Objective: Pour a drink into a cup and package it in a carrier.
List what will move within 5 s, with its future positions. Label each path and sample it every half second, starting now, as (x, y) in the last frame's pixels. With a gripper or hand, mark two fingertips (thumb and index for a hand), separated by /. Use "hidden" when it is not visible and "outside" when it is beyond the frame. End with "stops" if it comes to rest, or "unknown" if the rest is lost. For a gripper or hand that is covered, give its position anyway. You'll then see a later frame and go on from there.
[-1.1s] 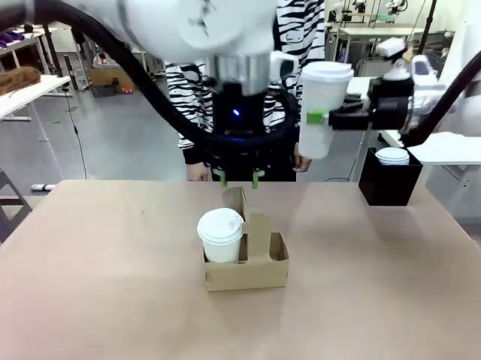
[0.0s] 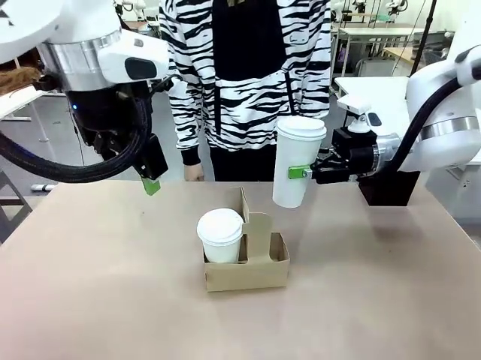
white lidded paper cup: (296, 161) (282, 183) (272, 202) (271, 218) (270, 229) (269, 237) stops
hand on the left: (202, 181)/(197, 187) (228, 180)/(223, 186) (232, 179)/(226, 184) (232, 178)/(226, 184) (230, 179)/(225, 184) (230, 179)/(225, 184) (230, 180)/(224, 185) (226, 180)/(221, 186) (221, 180)/(216, 186) (216, 180)/(210, 187) (229, 171)/(225, 178)
hand on the right: outside outside outside outside (319, 171)/(319, 176) (317, 168)/(318, 174) (317, 170)/(316, 176) (313, 173)/(311, 178) (308, 175)/(305, 180) (303, 176)/(300, 181) (303, 174)/(300, 178)
robot's left gripper: (154, 190)/(118, 168) (127, 220)/(111, 190) (109, 239)/(102, 213) stops
robot's right gripper: (278, 158)/(289, 172) (263, 178)/(276, 193) (253, 199)/(268, 212) (253, 216)/(268, 230) (252, 229)/(268, 246) (253, 231)/(272, 252) (266, 219)/(284, 243) (310, 198)/(322, 220) (411, 191)/(405, 204) (433, 199)/(422, 209) (428, 199)/(418, 209)

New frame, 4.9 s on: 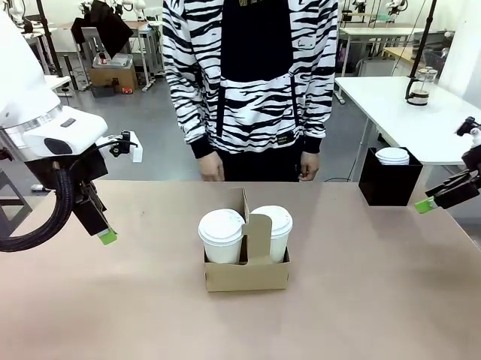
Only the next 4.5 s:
white lidded paper cup: (269, 240) (269, 240) (269, 240) (277, 224) (322, 156) (370, 91) hidden hidden hidden hidden
white lidded paper cup: (222, 243) (222, 243) (222, 243) (231, 223) (291, 154) (375, 95) (402, 93) (424, 92) stops
brown cardboard cup carrier: (246, 251) (246, 251) (246, 251) (252, 234) (301, 164) (374, 98) (407, 94) (434, 92) stops
hand on the left: (222, 179)/(217, 186) (249, 148)/(246, 156) (252, 167)/(242, 178) (268, 173)/(251, 184) (323, 114)/(312, 122) (398, 58)/(391, 65) (427, 62)/(426, 65) (442, 71)/(445, 72) (404, 102)/(402, 105) (366, 134)/(359, 137)
hand on the right: (303, 175)/(300, 179) (302, 169)/(298, 175) (300, 164)/(296, 169) (298, 153)/(295, 157) (303, 135)/(300, 139) (316, 124)/(313, 129) outside outside outside outside

